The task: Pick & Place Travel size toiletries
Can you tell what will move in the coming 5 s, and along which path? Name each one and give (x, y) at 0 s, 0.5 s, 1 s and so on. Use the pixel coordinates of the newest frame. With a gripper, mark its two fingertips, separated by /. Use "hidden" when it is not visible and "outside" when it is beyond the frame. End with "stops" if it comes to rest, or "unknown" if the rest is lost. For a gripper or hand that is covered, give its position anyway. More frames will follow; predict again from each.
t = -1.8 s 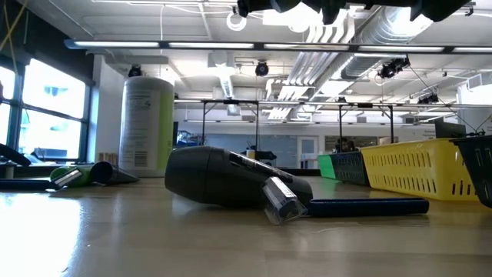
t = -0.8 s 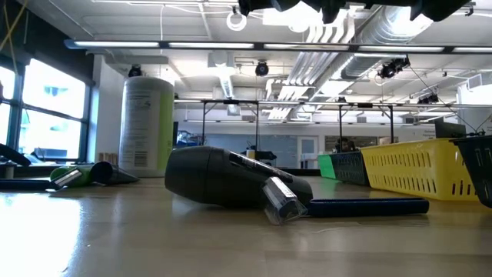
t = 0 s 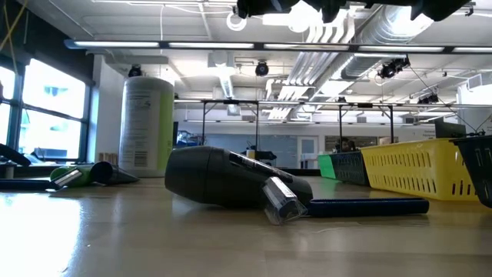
robot's left gripper: (289, 13)/outside (286, 17)/outside outside (239, 17)/outside (225, 25)/(217, 0) stops
robot's right gripper: outside outside outside outside outside/(431, 41) outside outside outside outside/(459, 0) outside (347, 2)/(344, 8)

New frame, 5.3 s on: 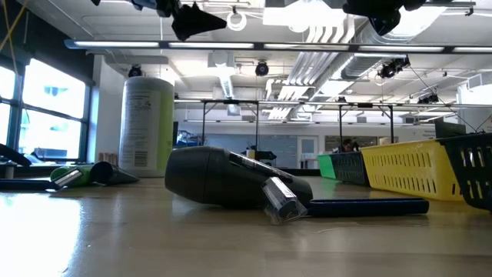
robot's left gripper: (226, 25)/outside (236, 19)/outside (224, 14)/(225, 9) (194, 23)/(194, 19) (124, 54)/(120, 50) (62, 85)/(52, 81) (57, 108)/(43, 106) (44, 128)/(20, 128) (19, 176)/outside (10, 190)/outside outside
robot's right gripper: (346, 3)/(344, 8) outside outside outside outside outside outside stops

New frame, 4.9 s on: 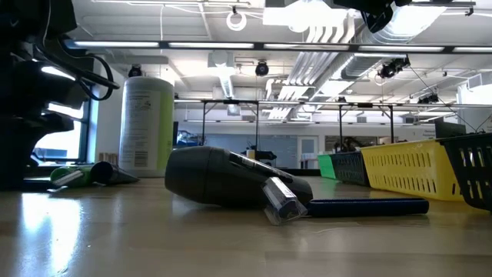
blue disposable razor: (41, 182) (45, 182) (43, 122) (105, 62) (210, 2) (225, 3) (241, 4) (251, 6) (257, 8) (267, 12) (282, 17)
robot's left gripper: (1, 192)/outside outside outside (114, 33)/(111, 31) outside (253, 2)/outside (255, 0)/outside outside (268, 10)/(268, 8) (267, 11)/(267, 8) (267, 17)/(268, 6)

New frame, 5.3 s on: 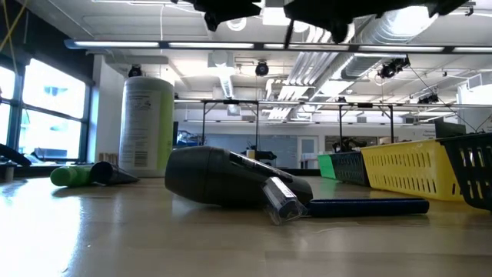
blue disposable razor: (291, 21) (377, 68) (422, 96) hidden hidden hidden hidden hidden hidden hidden hidden
robot's left gripper: (260, 14)/(261, 3) (254, 20)/(256, 11) (254, 21)/(256, 11) (253, 23)/(255, 14) (254, 21)/(256, 12) (253, 23)/(256, 13) (253, 24)/(256, 14) (224, 63)/(224, 58) (145, 105)/(147, 103) (98, 106)/(102, 106) (89, 105)/(93, 106)
robot's right gripper: (284, 11)/(285, 13) (368, 77)/(368, 79) (419, 127)/(419, 129) (417, 126)/(416, 135) (366, 64)/(364, 69) (343, 35)/(342, 38) (337, 44)/(336, 46) (333, 46)/(333, 47) stops

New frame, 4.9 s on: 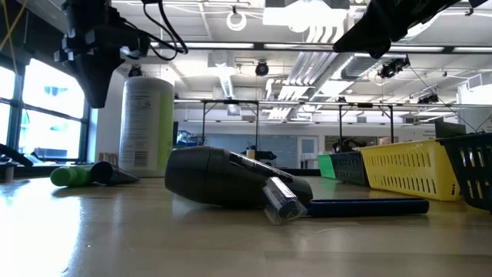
green toiletry tube: (75, 175) (75, 175) (75, 175) (70, 175) (64, 175) (59, 175) (60, 175) (66, 162) (113, 89) (175, 18) (214, 10)
dark navy toiletry tube: (113, 174) (113, 174) (113, 174) (116, 174) (120, 174) (122, 175) stops
robot's left gripper: (96, 106)/(100, 106) (78, 104)/(96, 107) (77, 113)/(101, 119) (57, 156)/(79, 166) (53, 177)/(76, 185) (55, 178)/(75, 185) (62, 181)/(73, 185) (62, 176)/(71, 180) (105, 115)/(111, 108) (191, 1)/outside (231, 8)/outside
robot's right gripper: (334, 48)/(333, 50) (335, 51)/(335, 52) (337, 54)/(337, 55) (337, 55)/(337, 56) (337, 54)/(336, 55) (336, 53)/(336, 54) (336, 53)/(336, 54) (336, 53)/(336, 54) (333, 47)/(333, 48) (323, 24)/(323, 25) (299, 1)/(299, 3)

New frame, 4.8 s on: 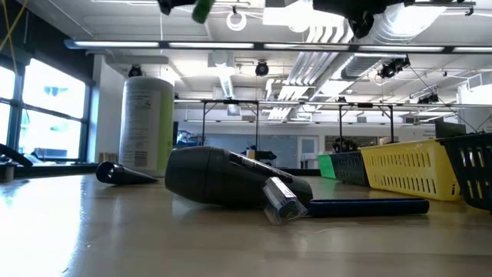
green toiletry tube: (204, 6) (228, 17) (244, 18) (244, 18) (246, 18) (255, 18) (261, 18) stops
robot's left gripper: outside (239, 14)/(241, 4) (255, 19)/(255, 6) (254, 19)/(255, 7) (254, 19)/(254, 7) (269, 17)/(270, 3) (270, 18)/(271, 4) (274, 18)/(275, 3) stops
robot's right gripper: (313, 3)/(312, 4) outside/(282, 0) outside outside/(274, 16) outside/(257, 11) outside/(257, 11) outside/(257, 12) outside/(256, 2) outside outside outside

